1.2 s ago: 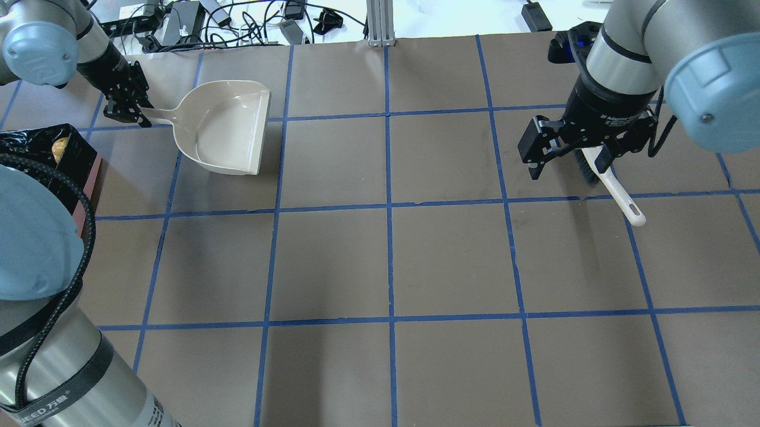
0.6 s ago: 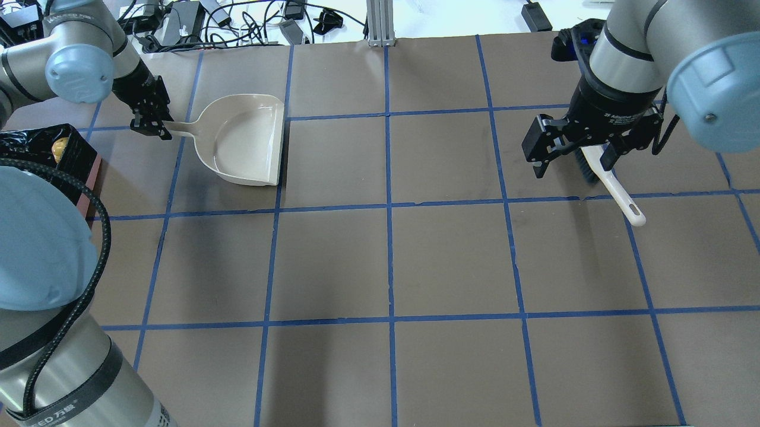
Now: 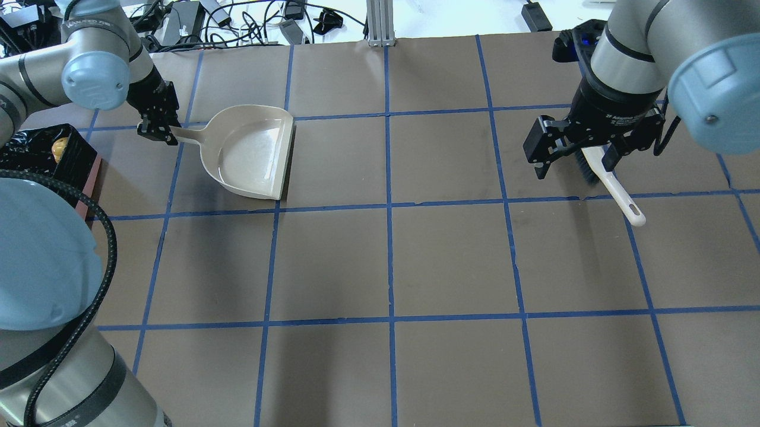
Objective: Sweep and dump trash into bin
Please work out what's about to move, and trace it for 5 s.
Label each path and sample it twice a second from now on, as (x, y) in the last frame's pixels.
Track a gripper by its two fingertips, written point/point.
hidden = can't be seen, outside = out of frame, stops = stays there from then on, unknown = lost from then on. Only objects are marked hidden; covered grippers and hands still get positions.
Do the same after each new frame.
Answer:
robot's left gripper: (174, 145)/(178, 134) (179, 150)/(183, 138) (179, 153)/(183, 141) (175, 158)/(181, 137) (169, 153)/(180, 120) (152, 123)/(161, 86) (135, 93)/(148, 52) (134, 63)/(168, 24) (144, 58)/(197, 33) (164, 91)/(225, 78) (190, 144)/(251, 143)
robot's right gripper: (541, 174)/(602, 168) (540, 173)/(601, 167) (536, 173)/(599, 167) (517, 179)/(580, 174) (515, 182)/(578, 177) (519, 178)/(582, 172) (522, 177)/(584, 171) (522, 178)/(584, 170) (528, 172)/(590, 166) (525, 172)/(587, 167) (522, 173)/(583, 168)

